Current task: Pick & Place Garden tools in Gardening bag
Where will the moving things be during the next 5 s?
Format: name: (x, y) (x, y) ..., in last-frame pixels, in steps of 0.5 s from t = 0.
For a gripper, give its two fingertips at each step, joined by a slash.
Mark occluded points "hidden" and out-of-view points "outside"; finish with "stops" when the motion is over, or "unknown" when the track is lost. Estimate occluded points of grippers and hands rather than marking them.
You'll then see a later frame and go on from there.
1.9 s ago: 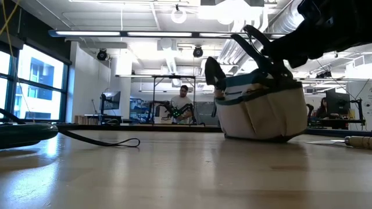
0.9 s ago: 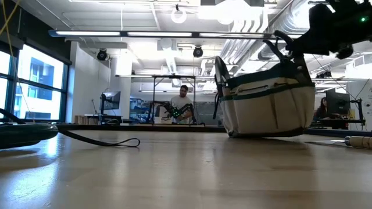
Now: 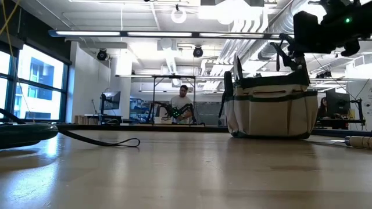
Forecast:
dark-handled pruning shears: (292, 56) (292, 42) (310, 45) (307, 29) (304, 13) (302, 0) hidden hidden hidden (302, 1) (301, 29)
robot's left gripper: outside (164, 31)/(165, 28) (165, 49)/(166, 46) (165, 52)/(166, 48) (143, 76)/(141, 72) (139, 88)/(136, 83) (152, 75)/(149, 68) (155, 73)/(151, 66) (152, 77)/(149, 70) (148, 79)/(144, 71) (149, 79)/(144, 71)
robot's right gripper: (290, 49)/(293, 49) (293, 33)/(295, 34) (309, 36)/(312, 37) (321, 40)/(324, 41) (293, 29)/(295, 31) outside outside outside outside outside (298, 19)/(299, 22)

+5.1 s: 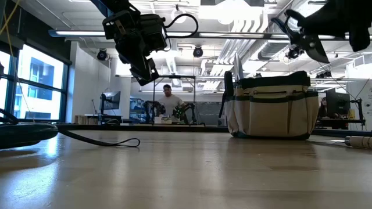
beige and green canvas gardening bag: (271, 106) (271, 106) (270, 106) (268, 106) (260, 107) (252, 107) (251, 106) (251, 106) (251, 107) (250, 107) (247, 107)
dark-handled pruning shears: (301, 37) (300, 51) (299, 61) (296, 69) (284, 69) (272, 69) (269, 67) (271, 69) (275, 78) (276, 81) (273, 81)
robot's left gripper: (149, 79)/(144, 71) (150, 78)/(146, 71) (155, 77)/(151, 70) (157, 77)/(152, 69) (156, 77)/(152, 69) (155, 77)/(151, 69) stops
robot's right gripper: (300, 24)/(301, 27) (298, 40)/(300, 41) (298, 57)/(301, 59) (296, 58)/(299, 59) (284, 63)/(287, 63) (267, 60)/(271, 60) (266, 58)/(270, 57) (268, 59)/(272, 58) (275, 69)/(278, 69) (273, 74)/(281, 75) (264, 76)/(271, 78)

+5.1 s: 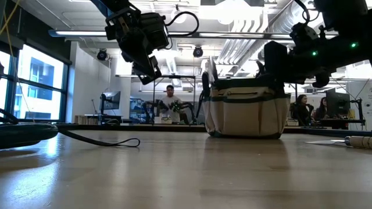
dark-handled pruning shears: (272, 81) (279, 81) (287, 81) (281, 90) stops
robot's left gripper: (153, 75)/(148, 67) (153, 75)/(148, 67) (153, 75)/(149, 66) (153, 73)/(149, 65) (154, 73)/(149, 65) (154, 73)/(149, 65) (153, 73)/(149, 65) (152, 74)/(147, 65) (150, 74)/(146, 66) (149, 72)/(144, 63) (144, 71)/(139, 61)
robot's right gripper: (262, 76)/(269, 78) (262, 56)/(274, 64) (268, 56)/(283, 61) (263, 72)/(277, 77) (263, 62)/(274, 68) (260, 69)/(271, 76) (261, 68)/(273, 74) (272, 58)/(286, 59) (280, 30)/(287, 34) (297, 23)/(297, 23) (301, 56)/(301, 56)

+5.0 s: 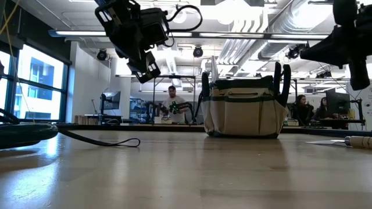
robot's left gripper: (144, 71)/(139, 61) (147, 70)/(141, 61) (147, 70)/(142, 61) (147, 70)/(141, 61) (144, 71)/(138, 62) (138, 73)/(133, 63) (135, 73)/(130, 63) (127, 52)/(121, 39) (137, 46)/(128, 33) (63, 74)/(65, 65) (21, 65)/(25, 56)
robot's right gripper: (301, 56)/(301, 56) (298, 63)/(298, 63) (283, 79)/(283, 79) (277, 83)/(277, 83) (286, 48)/(286, 48) (296, 19)/(299, 27) outside outside outside outside outside

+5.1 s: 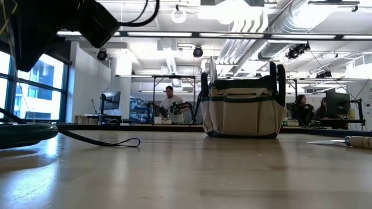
green-handled garden tool with wrist strap: (17, 135) (17, 135) (18, 136) (19, 136) (19, 137) (51, 112) (129, 48) hidden (250, 20) (251, 40) (246, 54)
robot's left gripper: (22, 69)/(27, 61) (7, 83)/(22, 81) outside/(9, 110) (2, 122)/(13, 124) outside outside/(3, 157) (127, 59)/(128, 59) outside (249, 11)/(249, 9) (259, 37)/(259, 36) (252, 50)/(252, 49)
robot's right gripper: outside outside outside outside (267, 0)/outside outside outside outside outside outside outside

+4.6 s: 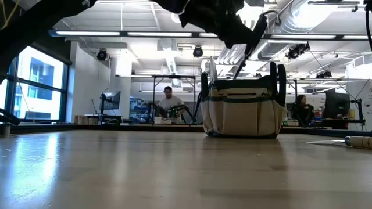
beige and green canvas gardening bag: (244, 107) (244, 107) (237, 107) (231, 107) (224, 108) (217, 108) stops
dark-handled pruning shears: (278, 91) (278, 91) (273, 91) (268, 91) (260, 91) (253, 92) stops
green-handled garden tool with wrist strap: (251, 45) (245, 56) (236, 68) (227, 80) (222, 81) (217, 83) hidden hidden hidden hidden hidden
robot's left gripper: (259, 41)/(259, 39) (252, 51)/(252, 50) (242, 70)/(242, 69) (228, 83)/(228, 82) (222, 86)/(221, 86) (218, 88)/(217, 87) (219, 89)/(218, 88) (221, 60)/(221, 60) (196, 7)/(194, 1) outside outside

